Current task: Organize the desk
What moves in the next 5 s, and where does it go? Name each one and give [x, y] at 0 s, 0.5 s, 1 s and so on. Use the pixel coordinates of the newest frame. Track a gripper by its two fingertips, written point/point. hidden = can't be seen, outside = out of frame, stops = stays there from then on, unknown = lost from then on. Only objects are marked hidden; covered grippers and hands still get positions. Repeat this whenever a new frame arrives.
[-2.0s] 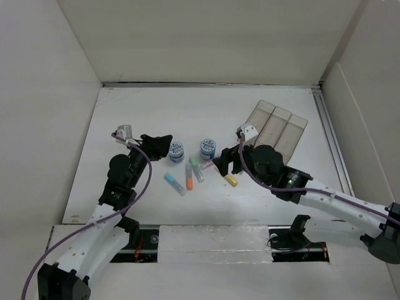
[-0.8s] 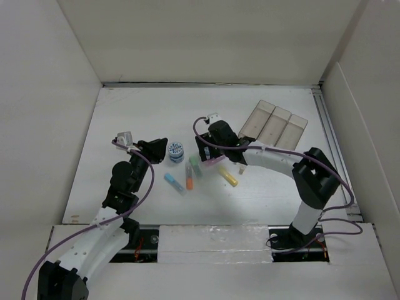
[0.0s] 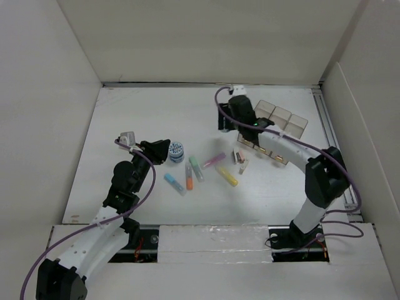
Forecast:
blue jar with patterned lid: [226, 124] [261, 109] [262, 111] [262, 114] [261, 117] [262, 116] [262, 116] [262, 116] [262, 116] hidden hidden
blue jar with patterned lid: [176, 152] [176, 152] [176, 152] [176, 152] [176, 152] [176, 152] [176, 152] [180, 146] [209, 121] [254, 120] [253, 128]
robot's left gripper: [163, 140]/[168, 139] [164, 140]/[170, 140] [164, 141]/[170, 140] [165, 141]/[171, 141] [166, 141]/[171, 141] [158, 139]/[164, 139] [134, 146]/[141, 141] [138, 147]/[146, 142] [148, 145]/[158, 140] [157, 144]/[168, 141] [158, 144]/[169, 141]
robot's right gripper: [220, 120]/[235, 119] [256, 102]/[270, 104] [258, 103]/[271, 106] [256, 110]/[270, 112] [256, 106]/[273, 109] [239, 100]/[240, 100] [171, 155]/[185, 143] [170, 153]/[181, 144] [219, 99]/[234, 97] [249, 114]/[262, 115] [249, 121]/[262, 123]

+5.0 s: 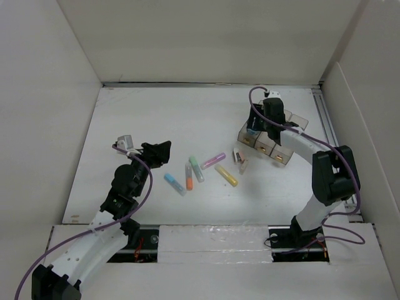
small pink and white stapler: [238, 155] [238, 155] hidden hidden hidden hidden hidden [281, 149] hidden [282, 151] [282, 151]
robot's right gripper: [249, 121]/[262, 123] [246, 117]/[251, 117] [222, 167]/[233, 163] [230, 158]/[245, 156] [235, 151]/[241, 150] [258, 134]/[263, 135] [286, 147]/[292, 150] [282, 137]/[294, 144] [236, 168]/[253, 169] [242, 162]/[245, 162] [290, 134]/[293, 136]

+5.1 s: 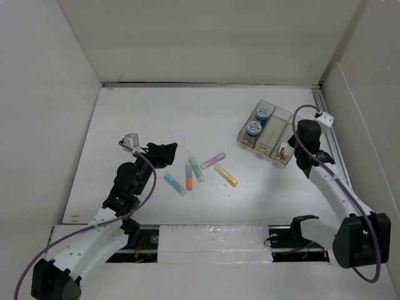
yellow highlighter: [226, 176] [226, 176] [226, 176] [223, 176] [251, 144] [270, 124] [273, 127] hidden [271, 129] stops
green highlighter: [196, 169] [196, 169] [196, 169] [196, 169] [196, 169] [196, 169] [196, 169] [196, 169] [196, 169] [198, 168] [242, 144]
robot's right gripper: [294, 135]/[297, 136] [287, 134]/[291, 136] [223, 170]/[238, 165] [222, 177]/[225, 176] [237, 154]/[242, 154] [272, 121]/[276, 123] [271, 117]/[283, 123] [212, 152]/[221, 149] [193, 180]/[202, 175] [197, 173]/[201, 171] [236, 130]/[240, 130]

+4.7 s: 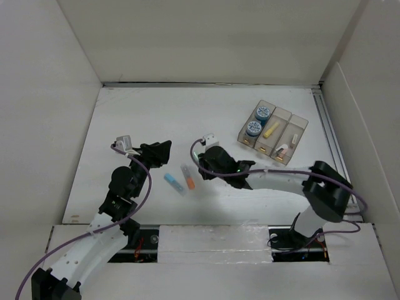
green highlighter: [201, 164] [276, 126] [274, 132] [273, 135] [273, 135] [273, 135] [273, 135] [273, 135] [273, 135] hidden hidden
pink highlighter: hidden [213, 161] [213, 161] [213, 161] [213, 160] [210, 156] [198, 147] [195, 144] [201, 142] [234, 122] [260, 122]
robot's left gripper: [159, 142]/[170, 141] [161, 143]/[172, 142] [162, 144]/[173, 142] [162, 144]/[173, 142] [162, 144]/[173, 142] [161, 143]/[172, 142] [160, 143]/[171, 141] [158, 143]/[169, 141] [141, 144]/[150, 141] [149, 145]/[158, 142] [150, 145]/[160, 142]
robot's right gripper: [200, 168]/[204, 167] [268, 128]/[272, 130] [268, 133]/[277, 137] [233, 148]/[237, 147] [217, 162]/[232, 157] [207, 158]/[221, 151] [208, 157]/[211, 155] [200, 156]/[213, 148] [197, 149]/[200, 147] [216, 145]/[220, 144] [266, 130]/[270, 132]

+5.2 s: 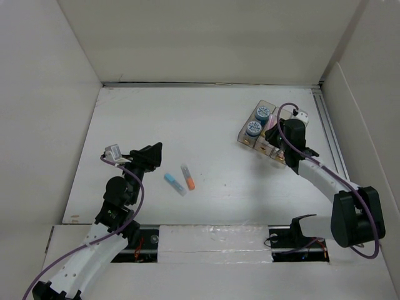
pink highlighter: [271, 126] [272, 140] hidden [273, 142] stops
orange highlighter: [188, 177] [188, 177] [188, 177] [188, 177] [189, 176] hidden hidden [270, 139] stops
blue highlighter: [175, 184] [175, 184] [175, 184] [175, 184] [175, 184] [175, 184] [175, 184] [175, 184] [175, 184] [176, 183] [197, 164]
robot's left gripper: [150, 145]/[160, 142] [150, 145]/[160, 142] [150, 145]/[159, 142] [147, 145]/[157, 142] [145, 145]/[155, 141] [147, 145]/[156, 142] [151, 146]/[160, 142] [153, 145]/[163, 142] [148, 144]/[157, 141] [139, 145]/[147, 141] [142, 145]/[151, 142]
robot's right gripper: [267, 132]/[271, 134] [267, 131]/[276, 137] [231, 141]/[232, 141] [184, 176]/[194, 171] [189, 177]/[195, 174] [202, 173]/[206, 172] [264, 126]/[268, 127] [267, 128]/[279, 135] [200, 162]/[206, 159] [176, 190]/[184, 183] [189, 184]/[193, 182]

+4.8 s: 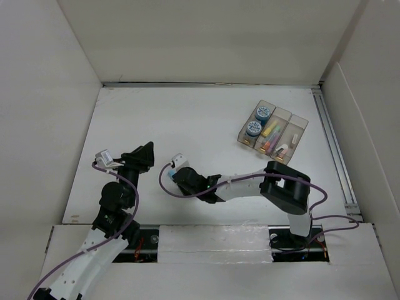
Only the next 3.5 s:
blue highlighter: [177, 181] [234, 130] [267, 125] [266, 133] hidden [264, 136] stops
robot's left gripper: [142, 145]/[151, 142] [157, 143]/[167, 141] [168, 143]/[179, 142] [168, 142]/[179, 141] [168, 140]/[179, 140] [158, 141]/[169, 141] [155, 141]/[164, 141] [156, 142]/[165, 141]
robot's right gripper: [181, 185]/[184, 183] [232, 131]/[236, 131] [269, 128]/[272, 130] [266, 126]/[276, 134] [250, 125]/[250, 125] [204, 158]/[204, 158] [213, 156]/[216, 152] [208, 167]/[212, 160]

